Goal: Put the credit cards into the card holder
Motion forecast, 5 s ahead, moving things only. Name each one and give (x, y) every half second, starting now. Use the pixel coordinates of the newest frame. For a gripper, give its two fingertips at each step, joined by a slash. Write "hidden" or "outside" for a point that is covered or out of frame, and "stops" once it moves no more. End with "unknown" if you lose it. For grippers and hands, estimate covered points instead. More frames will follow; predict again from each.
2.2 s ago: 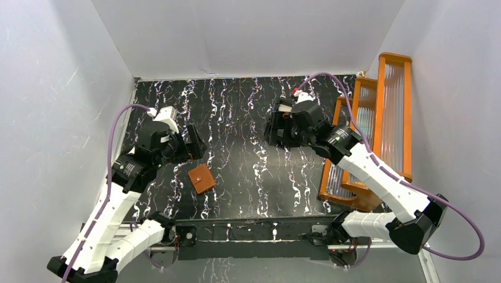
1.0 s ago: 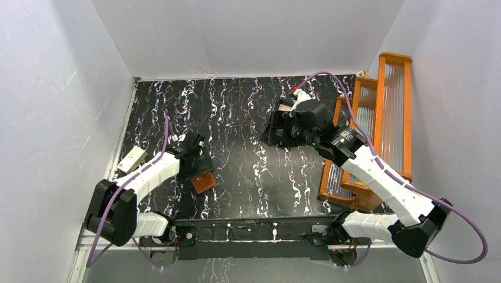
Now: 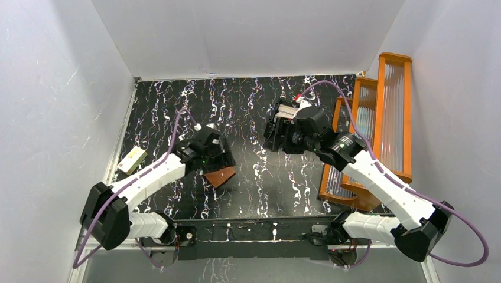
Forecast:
brown leather card holder: (219, 174) (223, 175) (226, 176) (230, 178) (234, 179) (244, 181) (246, 181) (253, 179) stops
robot's left gripper: (219, 168)/(234, 164) (201, 173)/(215, 170) (208, 176)/(216, 175) (214, 174)/(222, 172) (219, 175)/(230, 173) (227, 183)/(237, 182) (233, 182)/(240, 183) (242, 177)/(242, 177) (232, 181)/(235, 181) (229, 190)/(233, 190) (230, 189)/(234, 188)
robot's right gripper: (264, 144)/(281, 146) (260, 151)/(273, 153) (259, 155)/(269, 156) (256, 159)/(265, 159) (255, 160)/(264, 160) (255, 160)/(264, 160) (257, 163)/(266, 163) (258, 171)/(266, 170) (255, 183)/(262, 182) (252, 178)/(259, 176) (257, 177)/(258, 177)

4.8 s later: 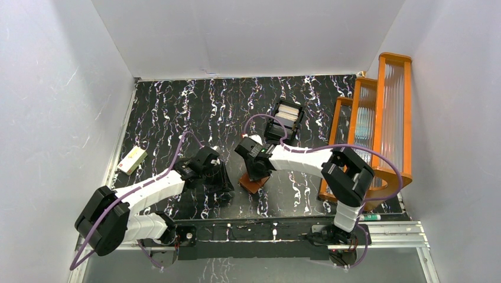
robot's left gripper: (230, 190)/(233, 189) (230, 189)/(234, 188) (231, 186)/(237, 184) (234, 178)/(245, 175) (236, 171)/(246, 168) (238, 173)/(248, 170) (241, 174)/(241, 173) (226, 177)/(237, 174) (227, 178)/(236, 175) (240, 180)/(245, 178) (251, 187)/(255, 186)
robot's right gripper: (253, 179)/(260, 177) (258, 177)/(258, 177) (259, 175)/(259, 175) (258, 175)/(258, 175) (255, 175)/(255, 175) (252, 173)/(252, 173) (259, 173)/(259, 173) (257, 169)/(257, 169) (250, 164)/(250, 164) (264, 178)/(264, 178) (264, 178)/(271, 176)

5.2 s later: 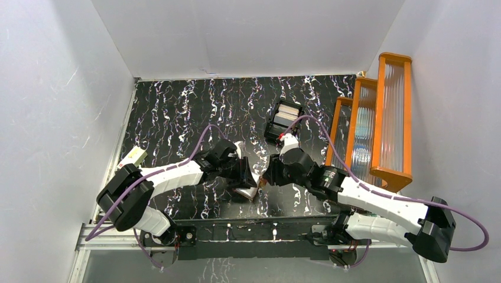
brown leather card holder: (250, 187) (258, 189) (261, 188) (263, 188) (263, 187) (262, 185) (254, 174) (249, 168) (249, 161) stops
robot's left gripper: (251, 187)/(256, 186) (251, 187)/(257, 186) (258, 179)/(264, 178) (261, 179)/(267, 178) (263, 180)/(269, 178) (253, 178)/(259, 176) (228, 175)/(241, 170) (233, 171)/(244, 166) (230, 172)/(240, 166) (237, 163)/(239, 161) (239, 162)/(240, 160)
robot's right gripper: (263, 175)/(271, 173) (259, 174)/(268, 174) (259, 180)/(273, 176) (263, 186)/(279, 184) (265, 186)/(279, 185) (275, 184)/(275, 184) (266, 175)/(266, 175) (262, 168)/(262, 168) stops

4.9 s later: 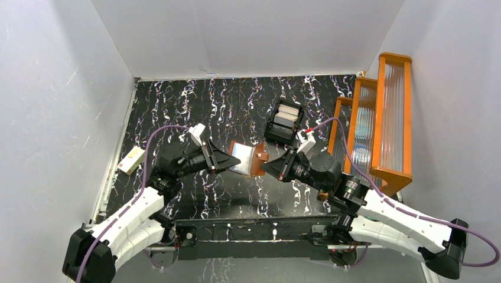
brown leather card holder: (248, 159) (250, 160) (250, 161) (250, 160) (250, 162) (244, 166) (243, 171) (244, 182) (245, 188) stops
robot's left gripper: (238, 163)/(240, 161) (239, 161)/(240, 159) (239, 162)/(240, 161) (238, 163)/(239, 163) (238, 163)/(238, 163) (234, 162)/(234, 162) (232, 166)/(232, 166) (234, 176)/(234, 176) (233, 188)/(234, 187) (221, 178)/(228, 174) (224, 186)/(228, 184)
robot's right gripper: (262, 166)/(262, 166) (264, 168)/(264, 168) (264, 168)/(264, 168) (264, 168)/(264, 168) (264, 168)/(264, 168) (257, 167)/(268, 169) (247, 165)/(253, 165) (249, 175)/(253, 175) (258, 187)/(260, 187) (255, 187)/(257, 186) (241, 185)/(243, 185)

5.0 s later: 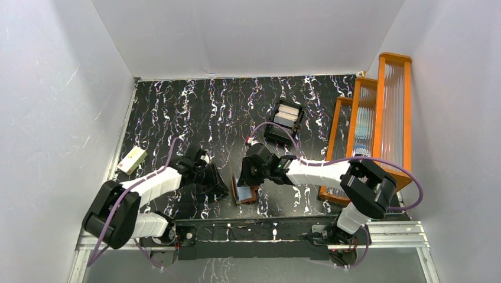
brown leather card holder: (245, 190) (244, 187) (247, 184) (250, 184) (243, 186) (239, 182) (239, 182) (242, 185) (241, 181) stops
robot's left gripper: (224, 192)/(227, 190) (236, 190)/(239, 188) (223, 178)/(230, 173) (222, 177)/(230, 174) (223, 177)/(233, 173) (222, 182)/(230, 179) (226, 188)/(226, 188) (230, 187)/(230, 187) (229, 186)/(229, 186) (226, 181)/(226, 181) (224, 183)/(224, 183)
robot's right gripper: (238, 185)/(240, 185) (237, 184)/(240, 185) (242, 187)/(245, 187) (242, 187)/(245, 187) (237, 181)/(240, 181) (233, 178)/(236, 178) (249, 186)/(252, 186) (254, 186)/(258, 186) (247, 178)/(252, 177) (252, 140)/(259, 137) (276, 125)/(288, 118)

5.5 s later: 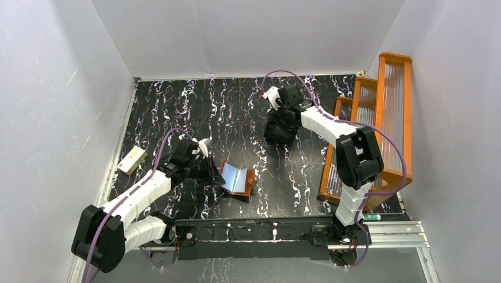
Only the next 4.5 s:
robot's right gripper: (283, 126)/(294, 114) (284, 123)/(293, 110) (287, 124)/(293, 114) (290, 119)/(293, 113) (290, 119)/(294, 113) (290, 118)/(293, 112) stops

